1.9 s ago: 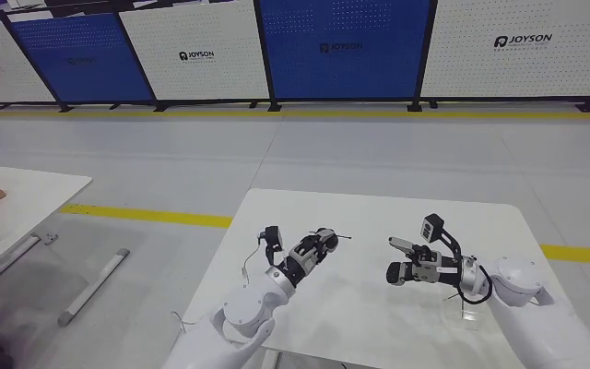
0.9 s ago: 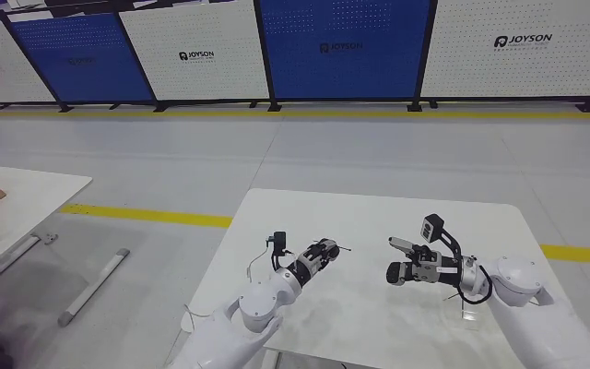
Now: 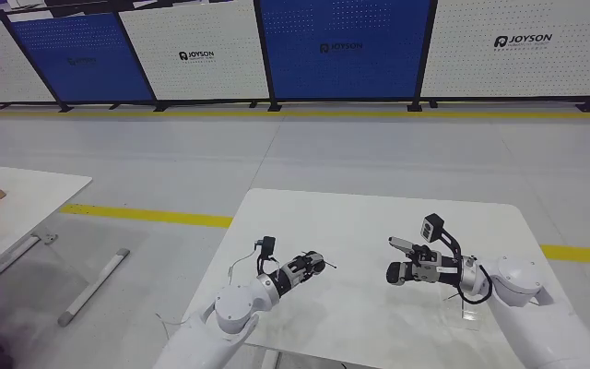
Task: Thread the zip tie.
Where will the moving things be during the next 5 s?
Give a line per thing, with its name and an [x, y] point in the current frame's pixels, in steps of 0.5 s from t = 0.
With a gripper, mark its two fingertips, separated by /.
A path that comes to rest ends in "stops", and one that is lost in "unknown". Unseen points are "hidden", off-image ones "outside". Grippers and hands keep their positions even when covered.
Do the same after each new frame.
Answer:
black zip tie: [319, 259] [321, 257] [316, 244] [317, 241] [311, 235] [318, 249] [318, 257] [321, 259] [326, 255] [327, 249] [325, 245]
robot's left gripper: [322, 254]/[322, 254] [325, 252]/[325, 252] [319, 238]/[319, 237] [320, 234]/[320, 234] [314, 228]/[314, 228] [323, 245]/[323, 245] [322, 248]/[322, 248] [324, 258]/[324, 258] [332, 247]/[332, 247] [331, 244]/[331, 243] [326, 236]/[326, 236]

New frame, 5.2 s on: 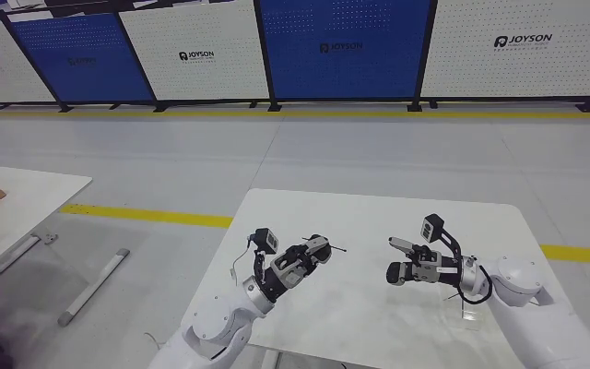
black zip tie: [324, 244] [326, 248] [327, 250] [324, 240] [329, 248] [332, 253] stops
robot's left gripper: [327, 237]/[327, 236] [334, 250]/[334, 249] [329, 245]/[329, 245] [325, 231]/[325, 231] [331, 239]/[331, 239] [336, 249]/[336, 249] stops
robot's right gripper: [391, 239]/[386, 273] [391, 239]/[386, 273] [391, 239]/[386, 273] [391, 239]/[386, 274] [391, 239]/[386, 273] [391, 239]/[386, 273] [406, 234]/[404, 267] [405, 237]/[421, 264] [418, 257]/[445, 273] [425, 260]/[456, 277] [442, 270]/[479, 290]

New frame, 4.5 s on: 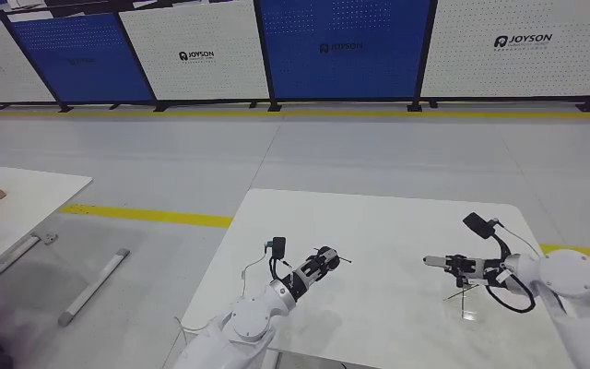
robot's right gripper: [425, 260]/[456, 277] [442, 270]/[479, 290] [442, 275]/[481, 295] [442, 277]/[484, 298] [446, 277]/[489, 300] [452, 282]/[480, 297] [451, 284]/[480, 299] [450, 288]/[477, 301] [450, 293]/[474, 304] [450, 295]/[471, 304] [453, 296]/[469, 303]

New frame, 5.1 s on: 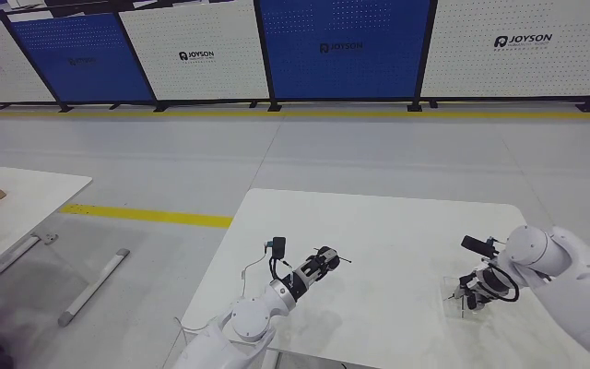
black zip tie: [463, 298] [461, 297] [462, 295] [465, 290] [467, 283] [466, 265] [457, 259] [431, 251] [422, 254] [413, 256] [402, 256]
robot's right gripper: [452, 296]/[469, 303] [458, 297]/[461, 299] [459, 296]/[460, 297] [463, 286]/[464, 287] [463, 286]/[464, 287] [464, 262]/[465, 262] [460, 261]/[461, 262] [428, 250]/[429, 251] [416, 255]/[416, 255] [405, 250]/[405, 250] [390, 256]/[390, 256]

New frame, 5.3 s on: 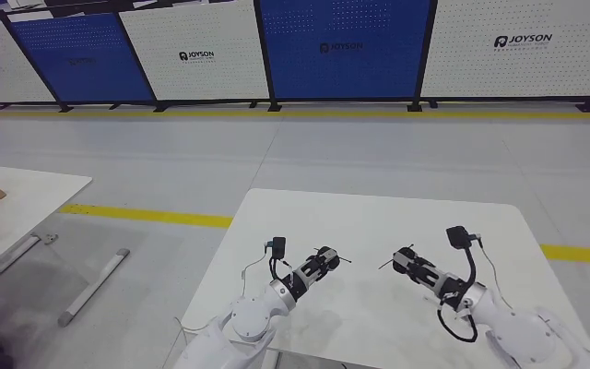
black zip tie: [333, 255] [333, 255] [336, 255] [341, 254] [345, 253] [348, 254] [350, 255] stops
robot's left gripper: [336, 249]/[336, 249] [336, 249]/[336, 249] [340, 248]/[340, 248] [345, 249]/[345, 249] [349, 247]/[349, 246] [352, 249]/[353, 248] stops

